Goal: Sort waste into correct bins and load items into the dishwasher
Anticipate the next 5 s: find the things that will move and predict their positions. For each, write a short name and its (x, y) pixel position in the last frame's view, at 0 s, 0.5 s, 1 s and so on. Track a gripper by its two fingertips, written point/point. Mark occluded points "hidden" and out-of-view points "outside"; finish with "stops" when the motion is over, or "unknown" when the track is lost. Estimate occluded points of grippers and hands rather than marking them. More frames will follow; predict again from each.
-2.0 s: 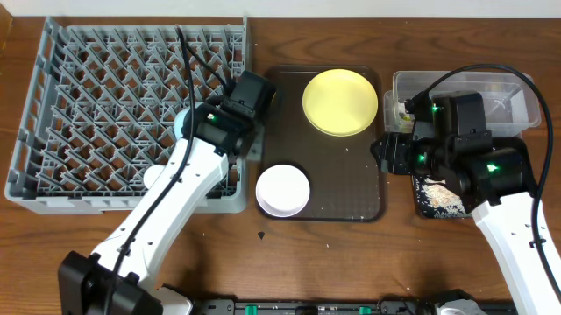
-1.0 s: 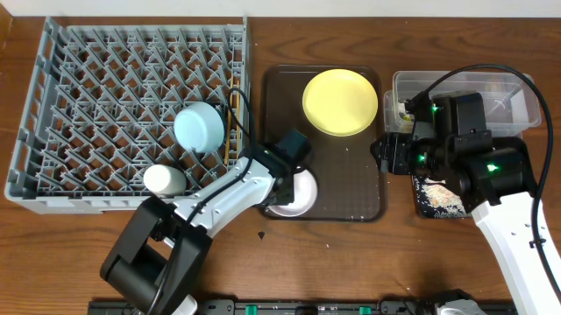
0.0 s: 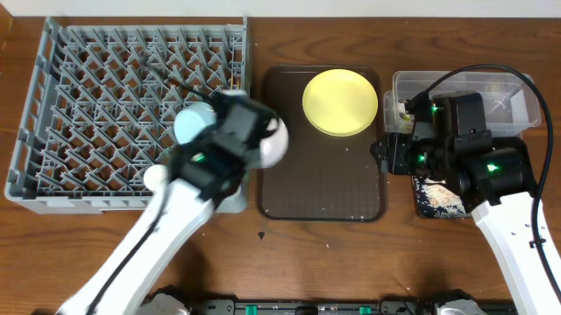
pale pink bowl: (266, 142) (275, 109) (281, 130) (284, 133) (291, 137) (299, 140) (307, 147) (316, 156) (294, 155) (199, 133) (103, 112)
robot's left gripper: (239, 131)/(240, 131) (167, 110)/(169, 110) (242, 89)/(253, 89) (294, 115)/(304, 117) (324, 145)/(330, 147) (286, 129)/(305, 134) (275, 129)/(290, 132) (300, 157)/(303, 157) (280, 143)/(281, 143) (135, 90)/(137, 90) (89, 104)/(91, 104)

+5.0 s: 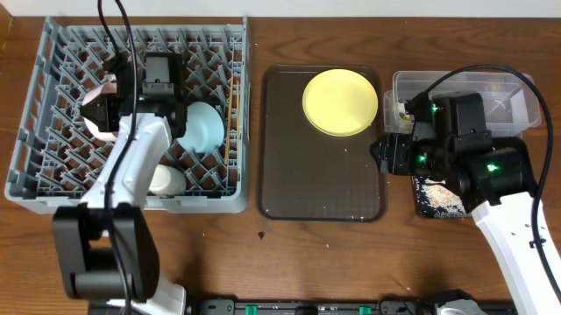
pale pink bowl: (103, 112) (110, 113) (116, 111) (125, 108) (134, 110) (146, 118) (152, 121) stops
robot's left gripper: (89, 104)/(91, 104) (97, 107)/(98, 107) (102, 103)/(103, 103) (113, 100)/(118, 101) (113, 100)/(128, 103) (144, 90)/(163, 96) (189, 110)/(201, 112) (191, 115)/(192, 114) (186, 113)/(188, 113) (193, 110)/(195, 110) (184, 112)/(200, 109)

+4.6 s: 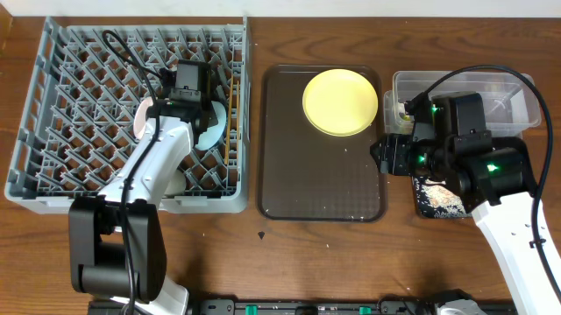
robot's left gripper: (193, 109)/(194, 109) (178, 108)/(199, 104) (154, 105)/(162, 103) (148, 106)/(149, 105) (176, 115)/(178, 114) (191, 102)/(205, 100) (288, 101)/(310, 104) (321, 129)/(332, 129) (318, 134)/(330, 134) (326, 107)/(338, 107) (323, 136)/(331, 135)

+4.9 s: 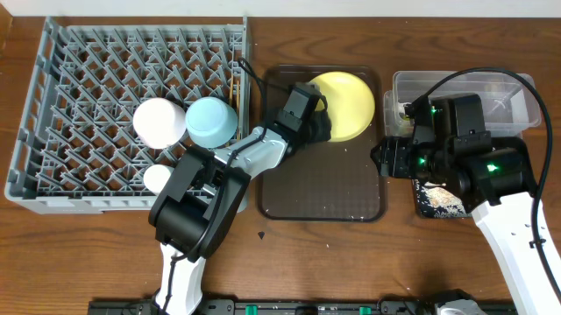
yellow plate: (337, 107) (326, 123) (322, 129) (322, 129) (320, 129) (320, 137) (323, 135) (317, 129) (274, 110) (232, 92) (180, 86)
robot's left gripper: (324, 129)/(333, 129) (309, 152)/(324, 150) (271, 137)/(294, 132) (276, 142)/(297, 136) (277, 144)/(298, 138) (278, 143)/(299, 136) (280, 143)/(301, 137) (298, 140)/(317, 133) (321, 130)/(324, 129) (266, 95)/(270, 94) (133, 86)/(138, 85)
robot's right gripper: (373, 153)/(402, 155) (373, 154)/(402, 155) (378, 147)/(393, 148) (360, 135)/(382, 137) (351, 134)/(366, 137) (355, 138)/(355, 138) (359, 137)/(359, 137) (357, 134)/(357, 134) (365, 122)/(365, 122) (362, 109)/(389, 107) (367, 131)/(396, 130)

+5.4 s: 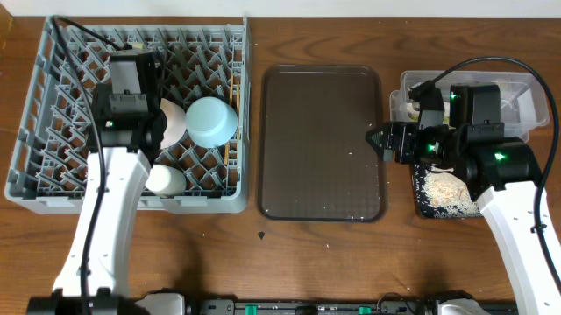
yellow plate: (133, 88) hidden hidden hidden (126, 128) stops
robot's left gripper: (118, 84)/(124, 85) (94, 94)/(99, 95) (97, 96)/(123, 103) (88, 83)/(135, 90) (146, 104)/(196, 111) (126, 137)/(189, 147) stops
robot's right gripper: (367, 135)/(397, 135) (367, 138)/(397, 137) (367, 139)/(397, 138) (367, 139)/(397, 139) (369, 138)/(398, 137) (380, 152)/(422, 139) (380, 164)/(422, 154) (386, 148)/(434, 123) (386, 174)/(435, 151) (382, 191)/(429, 171) (381, 193)/(427, 173)

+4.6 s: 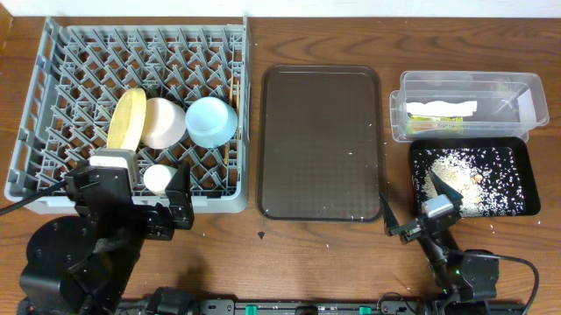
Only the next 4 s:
robot's left gripper: (126, 137)/(190, 147) (126, 137)/(190, 147) (126, 137)/(190, 148) (129, 147)/(186, 151) (146, 164)/(196, 166) (153, 172)/(200, 174) stops

